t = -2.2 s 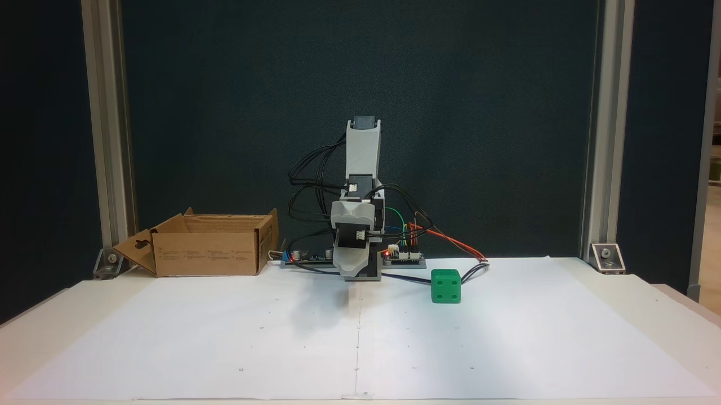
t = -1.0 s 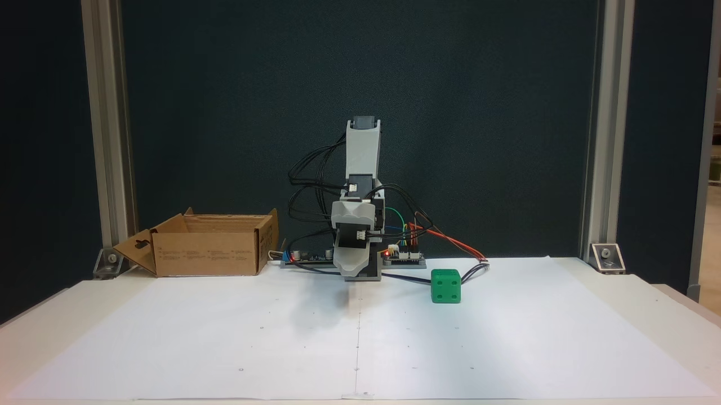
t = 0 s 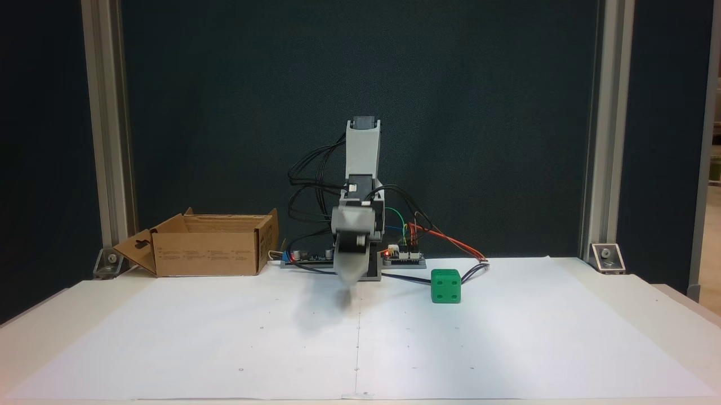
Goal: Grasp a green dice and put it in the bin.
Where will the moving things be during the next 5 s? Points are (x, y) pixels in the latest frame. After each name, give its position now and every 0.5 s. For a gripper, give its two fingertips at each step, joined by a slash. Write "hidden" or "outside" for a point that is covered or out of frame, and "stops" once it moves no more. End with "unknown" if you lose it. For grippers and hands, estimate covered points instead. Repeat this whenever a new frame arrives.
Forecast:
grey robot gripper: (355, 230)/(349, 286) (350, 271)/(357, 299) (383, 243)/(388, 245) (414, 244)/(411, 238) (438, 241)/(432, 233) (435, 239)/(430, 231) (433, 236)/(428, 228) (438, 245)/(433, 237) (443, 256)/(437, 249) (446, 271)/(440, 262) (451, 288)/(444, 276)

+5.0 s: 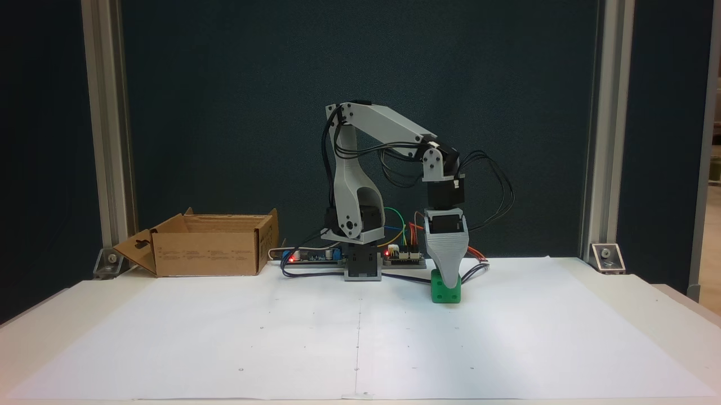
green dice: (446, 286) (446, 286) (446, 286) (446, 286) (426, 262) (392, 223) (358, 184) (235, 172) (206, 205) hidden hidden
grey robot gripper: (451, 288)/(444, 276) (449, 292)/(443, 278) (447, 296)/(442, 282) (444, 299)/(442, 284) (418, 276)/(427, 263) (378, 235)/(402, 227) (337, 195)/(377, 191) (213, 177)/(252, 189) (187, 206)/(220, 217) (174, 218)/(217, 231) (149, 142)/(188, 188)

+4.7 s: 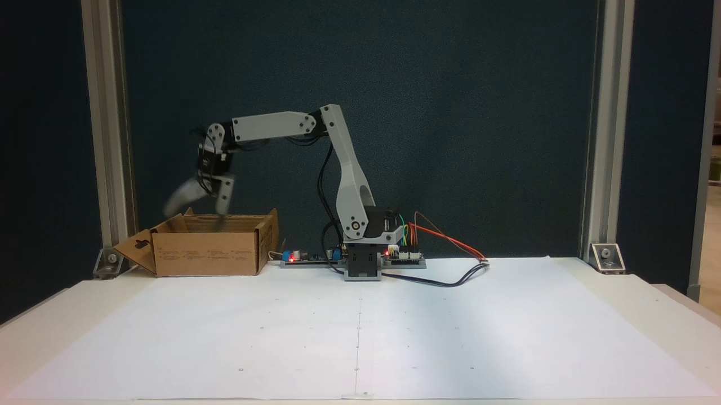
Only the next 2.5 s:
grey robot gripper: (166, 216)/(217, 231) (139, 93)/(168, 160) (279, 136)/(286, 203) (361, 169)/(356, 237) (362, 161)/(357, 229) (363, 156)/(357, 224)

